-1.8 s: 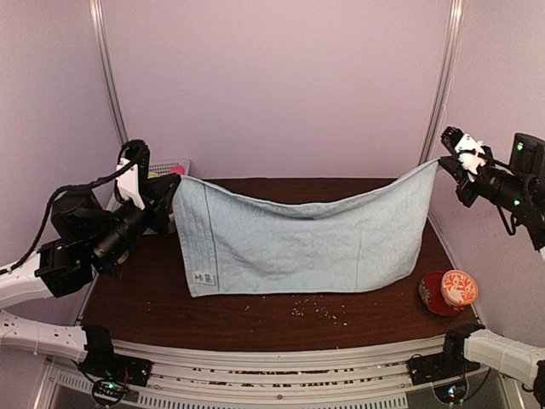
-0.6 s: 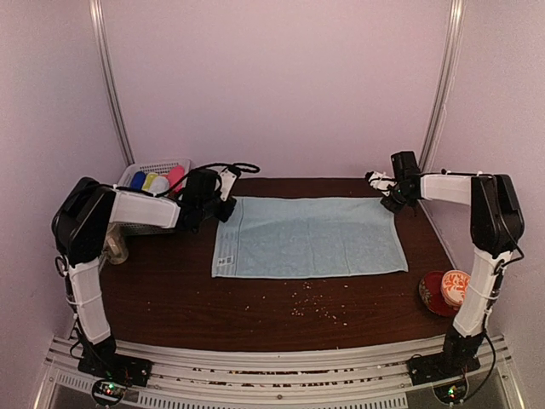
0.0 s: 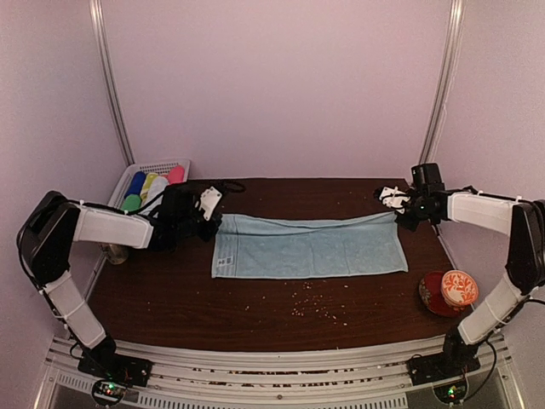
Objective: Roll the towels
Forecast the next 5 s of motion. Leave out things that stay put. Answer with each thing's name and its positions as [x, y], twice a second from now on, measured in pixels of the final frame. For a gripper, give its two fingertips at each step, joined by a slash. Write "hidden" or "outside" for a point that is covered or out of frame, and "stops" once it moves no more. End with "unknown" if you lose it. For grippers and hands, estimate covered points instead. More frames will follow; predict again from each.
light blue towel: [309, 247] [307, 253] [308, 255] [308, 256] [307, 257] [306, 259] stops
robot's left gripper: [219, 216]/[219, 216] [214, 226]/[214, 227] [220, 232]/[220, 232] [222, 242]/[222, 242] [219, 245]/[219, 245] [215, 235]/[215, 235] [213, 239]/[214, 239] [218, 252]/[220, 255] [199, 245]/[219, 261] [209, 240]/[223, 250] [201, 244]/[213, 253]
robot's right gripper: [397, 212]/[397, 212] [401, 225]/[402, 225] [401, 245]/[401, 244] [401, 257]/[401, 257] [402, 259]/[402, 259] [404, 245]/[404, 245] [404, 247]/[404, 247] [401, 265]/[402, 262] [405, 271]/[408, 252] [391, 221]/[404, 204] [387, 238]/[400, 224]

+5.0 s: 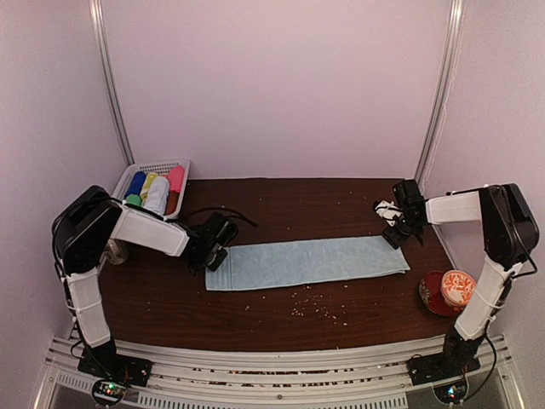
light blue towel: [305, 262] [304, 259] [304, 257] [304, 257] [304, 257] [304, 257] [304, 257] [303, 257] [322, 256] [310, 253] [294, 254]
robot's left gripper: [201, 245]/[213, 254] [201, 238]/[212, 246] [195, 223]/[217, 240] [190, 208]/[217, 225] [193, 225]/[222, 244] [189, 223]/[219, 241] [185, 223]/[214, 242] [185, 224]/[214, 243] [185, 233]/[214, 252] [186, 232]/[216, 249] [185, 232]/[216, 248]
robot's right gripper: [387, 239]/[401, 225] [391, 241]/[405, 227] [403, 206]/[429, 188] [420, 209]/[449, 202] [398, 240]/[419, 241] [390, 254]/[405, 257] [389, 254]/[398, 256] [392, 252]/[392, 252] [412, 248]/[413, 248] [371, 216]/[372, 216] [308, 215]/[308, 215]

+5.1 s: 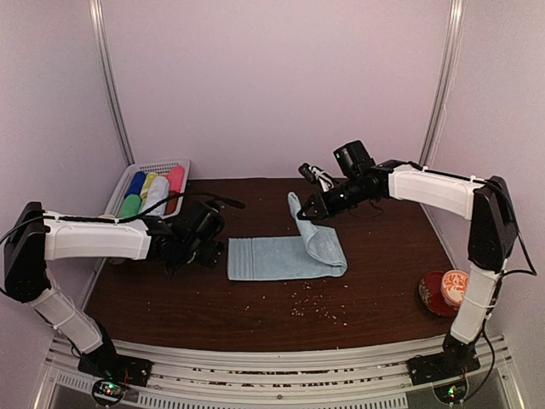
light blue towel: [292, 254] [280, 255] stops
robot's left gripper: [184, 232]/[215, 248] [182, 232]/[213, 249] [181, 232]/[212, 248] [184, 233]/[215, 248] [233, 226]/[253, 235] [256, 251]/[261, 253] [242, 270]/[245, 271] [228, 266]/[241, 271] [238, 226]/[244, 227] [238, 243]/[240, 244] [237, 242]/[240, 243]
robot's right gripper: [298, 216]/[299, 216] [270, 228]/[270, 228] [261, 240]/[262, 240] [250, 247]/[261, 242] [311, 215]/[314, 213] [312, 237]/[314, 236] [316, 241]/[318, 240] [315, 240]/[319, 239] [315, 229]/[316, 229] [325, 261]/[325, 261] [328, 270]/[328, 269]

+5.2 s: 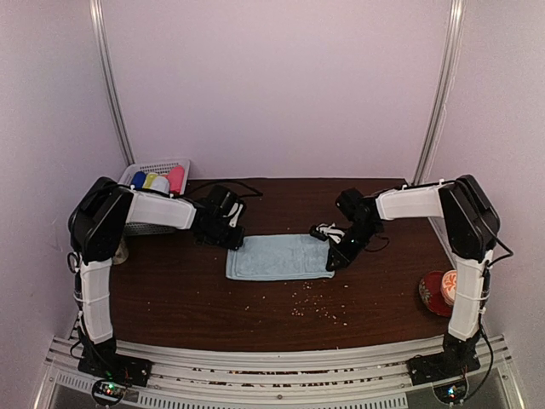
light blue towel: [279, 257] [279, 257] [284, 252] [289, 247] [293, 243] [312, 223] [312, 223] [312, 223] [312, 223] [314, 224] [315, 227]
robot's left gripper: [235, 241]/[242, 243] [223, 213]/[250, 220] [195, 222]/[225, 227] [169, 227]/[201, 231] [166, 227]/[198, 230] [178, 221]/[208, 227] [253, 210]/[269, 240] [283, 242]/[280, 266] [291, 238]/[285, 254] [293, 250]/[292, 250] [297, 258]/[297, 258]
robot's right gripper: [327, 270]/[328, 268] [313, 229]/[327, 210] [270, 237]/[287, 212] [248, 242]/[266, 217] [279, 219]/[301, 201] [330, 186]/[356, 175] [337, 218]/[353, 192] [350, 232]/[365, 201] [360, 224]/[376, 196] [359, 238]/[371, 207] [353, 278]/[353, 243]

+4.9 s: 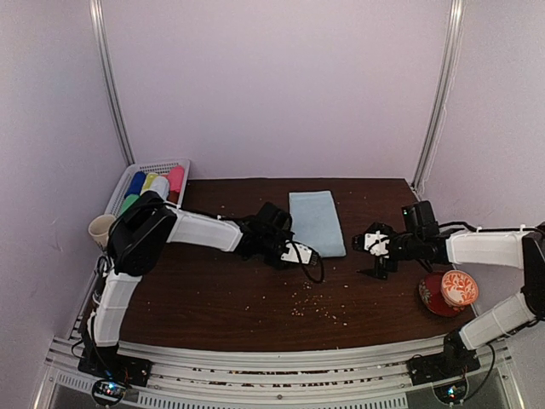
light blue towel: [315, 225] [314, 235] [313, 236] [312, 238] [311, 240] [311, 243] [312, 245] [312, 246] [315, 249] stops
robot's left gripper: [297, 255]/[297, 256] [294, 267]/[294, 267] [294, 261]/[294, 261] [293, 266]/[293, 266] [292, 262]/[290, 269] [281, 257]/[277, 279] [290, 271]/[287, 297] [295, 274]/[294, 291] [296, 271]/[296, 283] [295, 280]/[295, 281] [295, 280]/[295, 282]
robot's right gripper: [357, 272]/[359, 237] [344, 285]/[343, 254] [341, 282]/[341, 254] [335, 275]/[336, 257] [337, 266]/[337, 265] [334, 274]/[334, 273] [336, 278]/[336, 277] [336, 278]/[336, 277] [340, 281]/[340, 280] stops

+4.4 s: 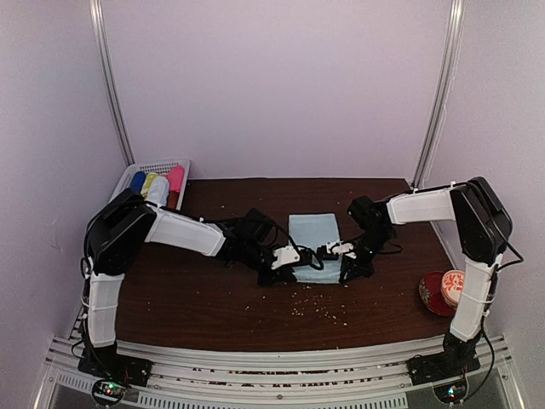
robot's left gripper: [295, 279]/[295, 280] [294, 280]/[294, 282] [295, 280]/[295, 281] [295, 280]/[295, 280] [295, 279]/[296, 281] [289, 270]/[292, 281] [295, 251]/[299, 264] [301, 263]/[305, 274] [299, 262]/[301, 270] stops
robot's right gripper: [341, 281]/[341, 280] [343, 283]/[342, 279] [345, 278]/[345, 276] [344, 278]/[343, 275] [344, 280]/[344, 279] [343, 277]/[343, 277] [344, 278]/[344, 278] [344, 278]/[344, 278] [344, 278]/[344, 278] [347, 276]/[347, 274] [346, 260]/[346, 260]

